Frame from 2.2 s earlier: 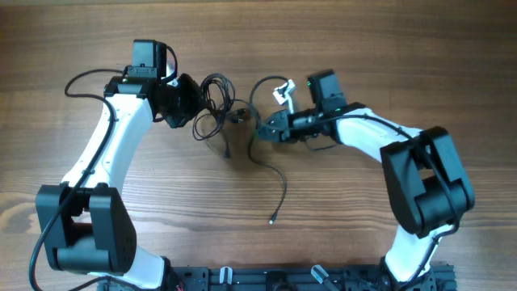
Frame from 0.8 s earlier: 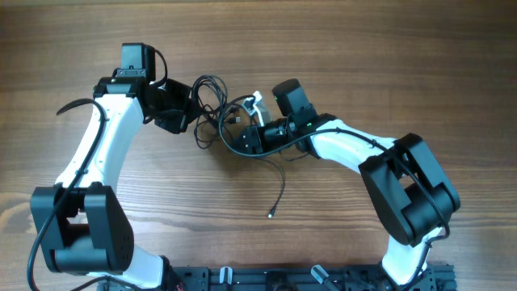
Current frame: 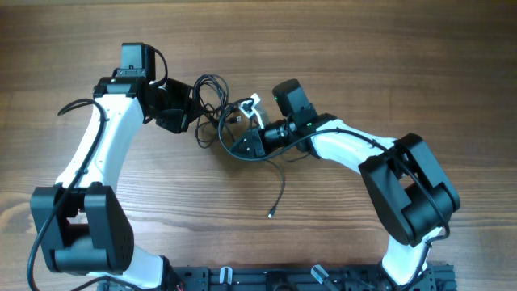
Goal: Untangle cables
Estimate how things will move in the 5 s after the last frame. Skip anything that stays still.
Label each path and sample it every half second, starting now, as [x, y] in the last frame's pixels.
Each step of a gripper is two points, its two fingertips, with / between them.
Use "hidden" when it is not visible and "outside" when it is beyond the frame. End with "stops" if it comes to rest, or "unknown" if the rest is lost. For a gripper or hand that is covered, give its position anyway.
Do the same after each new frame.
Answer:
tangled black cables: [223, 120] [223, 119] [227, 118] [239, 117] [242, 113] [249, 114] [253, 113] [254, 105] [251, 105] [246, 109] [246, 109]
robot's left gripper: [204, 111]/[204, 110] [204, 110]/[204, 109] [207, 105]/[207, 105] [221, 103]/[221, 103] [220, 87]/[220, 87] [232, 85]/[232, 85] [239, 73]/[239, 73] [237, 68]/[237, 68] [233, 66]/[233, 66] [226, 70]/[227, 70] [227, 71]/[227, 71]
robot's right gripper: [228, 152]/[232, 150] [228, 150]/[229, 148] [224, 137]/[224, 137] [214, 124]/[228, 134] [262, 89]/[281, 89] [301, 89]/[310, 101] [302, 89]/[310, 102] [276, 95]/[285, 106] [268, 118]/[277, 126] [275, 111]/[287, 120] [249, 107]/[260, 115]

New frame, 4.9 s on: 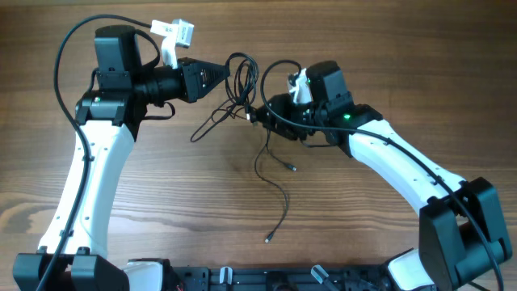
tangled black cables: [246, 109] [245, 110] [244, 118] [244, 131] [245, 135] [251, 137] [257, 140] [257, 141] [248, 138] [251, 138] [253, 138]
robot's left gripper: [227, 71]/[227, 71] [227, 72]/[227, 72] [227, 87]/[228, 87] [232, 97]/[232, 97] [234, 104]/[234, 104] [248, 105]/[249, 105] [250, 107]/[252, 108] [247, 114]/[256, 117] [239, 113]/[239, 113] [237, 124]/[238, 123] [246, 117]/[246, 117]
robot's right gripper: [252, 115]/[263, 122] [261, 93]/[275, 105] [263, 98]/[286, 107] [266, 110]/[273, 109] [266, 98]/[273, 104] [268, 98]/[272, 103] [275, 103]/[276, 103] [260, 108]/[260, 108] [261, 111]/[269, 113] [271, 116]/[279, 118] [259, 118]/[269, 118]

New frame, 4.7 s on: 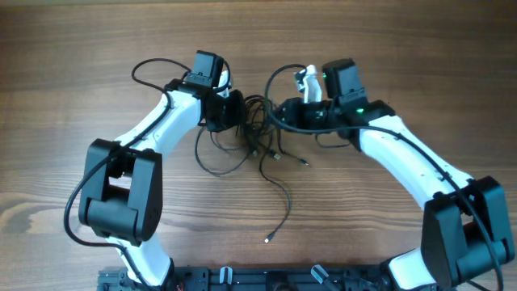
robot's left gripper: [246, 118]/[246, 118] [246, 118]/[246, 118] [252, 121]/[252, 121] [252, 122]/[252, 122] [252, 122]/[252, 122] [250, 123]/[251, 123] [250, 123]/[250, 123] [250, 123]/[250, 123] [256, 116]/[256, 115] [261, 107]/[261, 107] [262, 103]/[262, 103]
robot's right gripper: [268, 118]/[277, 120] [260, 106]/[270, 105] [262, 113]/[268, 113] [263, 118]/[271, 117] [263, 129]/[272, 130] [261, 124]/[269, 124] [262, 117]/[270, 116] [265, 119]/[265, 119] [257, 106]/[258, 106] [261, 102]/[261, 102] [260, 121]/[261, 120]

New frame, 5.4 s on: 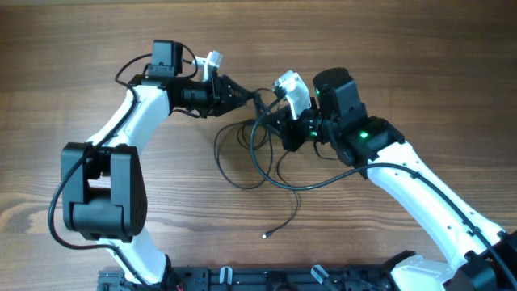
robot's left gripper: [247, 101]/[251, 96] [251, 111]/[252, 110] [244, 120]/[244, 120] [228, 128]/[228, 128] [246, 133]/[246, 133] [244, 133]/[244, 133] [236, 127]/[236, 127] [226, 124]/[226, 124] [225, 121]/[225, 121] [226, 118]/[226, 118] [238, 115]/[238, 115]
robot's right gripper: [264, 121]/[264, 121] [256, 112]/[256, 112] [266, 113]/[268, 107] [269, 113]/[277, 106] [260, 123]/[269, 118] [250, 120]/[250, 120] [264, 99]/[264, 99] [265, 96]/[265, 96] [309, 123]/[309, 123] [312, 126]/[319, 137] [270, 112]/[280, 112]

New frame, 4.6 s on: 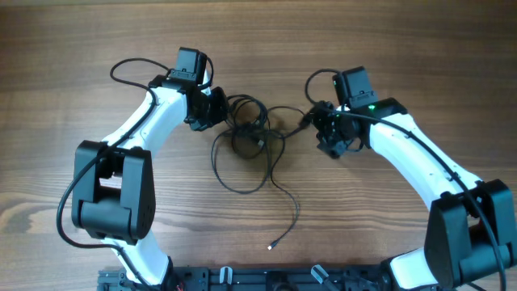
robot's left gripper: [226, 116]/[226, 116] [244, 116]/[244, 116] [249, 118]/[249, 118] [252, 119]/[252, 119] [253, 119]/[253, 119] [254, 121]/[254, 121] stops
robot's right gripper: [299, 123]/[318, 145] [266, 106]/[272, 103] [254, 122]/[262, 113] [261, 121]/[271, 110] [262, 119]/[269, 109] [261, 119]/[268, 110] [263, 121]/[272, 110] [265, 116]/[271, 107] [274, 123]/[277, 114] [264, 131]/[266, 118] [264, 124]/[266, 111]

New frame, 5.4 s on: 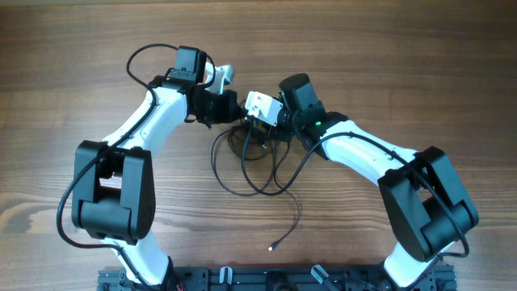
robot's left gripper: [242, 114]/[243, 114] [234, 115]/[236, 114] [246, 122]/[247, 121] [239, 116]/[251, 114] [236, 124]/[251, 124] [246, 113]/[259, 115] [243, 123]/[258, 123] [250, 125]/[251, 125] stops
robot's right gripper: [261, 118]/[264, 108] [258, 114]/[263, 101] [264, 111]/[269, 98] [266, 101]/[266, 101] [270, 125]/[270, 125] [268, 109]/[268, 109] [287, 104]/[287, 104] [301, 102]/[302, 102] [310, 101]/[311, 102] [269, 110]/[284, 107] [267, 122]/[272, 114]

